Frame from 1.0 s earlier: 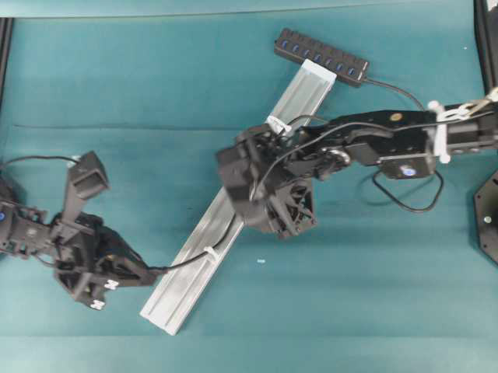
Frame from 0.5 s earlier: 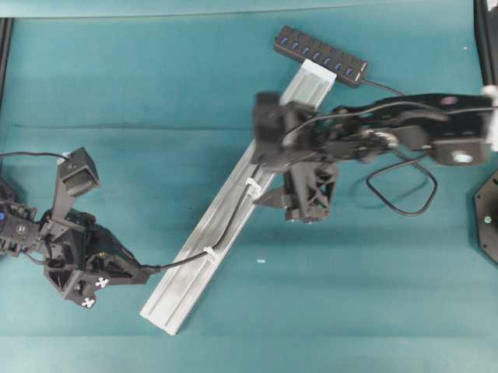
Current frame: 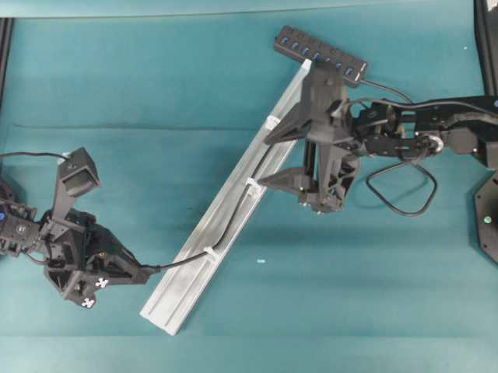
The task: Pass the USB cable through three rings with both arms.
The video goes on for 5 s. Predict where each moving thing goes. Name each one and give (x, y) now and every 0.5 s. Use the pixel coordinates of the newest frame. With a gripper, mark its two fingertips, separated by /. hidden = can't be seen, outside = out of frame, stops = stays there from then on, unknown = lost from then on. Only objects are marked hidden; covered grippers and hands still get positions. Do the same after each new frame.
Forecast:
robot's left gripper: (147, 272)/(148, 276) (147, 272)/(148, 275) (140, 257)/(149, 293) (155, 234)/(151, 284) (131, 157)/(127, 211) (100, 123)/(95, 182) (70, 114)/(61, 172) (52, 97)/(54, 142) (45, 125)/(40, 169) (39, 153)/(28, 200) (33, 127)/(26, 173)
robot's right gripper: (261, 182)/(268, 135) (251, 173)/(264, 130) (250, 172)/(263, 130) (257, 164)/(269, 120) (321, 151)/(330, 103) (344, 184)/(347, 133) (346, 197)/(345, 139) (353, 183)/(356, 128) (377, 185)/(378, 127) (392, 191)/(391, 134) (410, 170)/(411, 111)

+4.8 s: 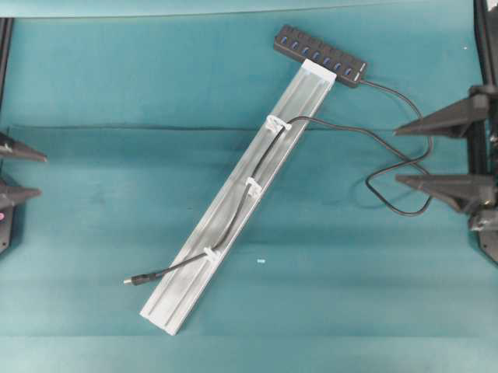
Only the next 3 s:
robot's left gripper: (37, 150)/(26, 196) (35, 123)/(29, 168) (39, 128)/(33, 172) stops
robot's right gripper: (405, 184)/(404, 125) (413, 167)/(414, 108) (413, 164)/(415, 106) (412, 173)/(411, 118) stops

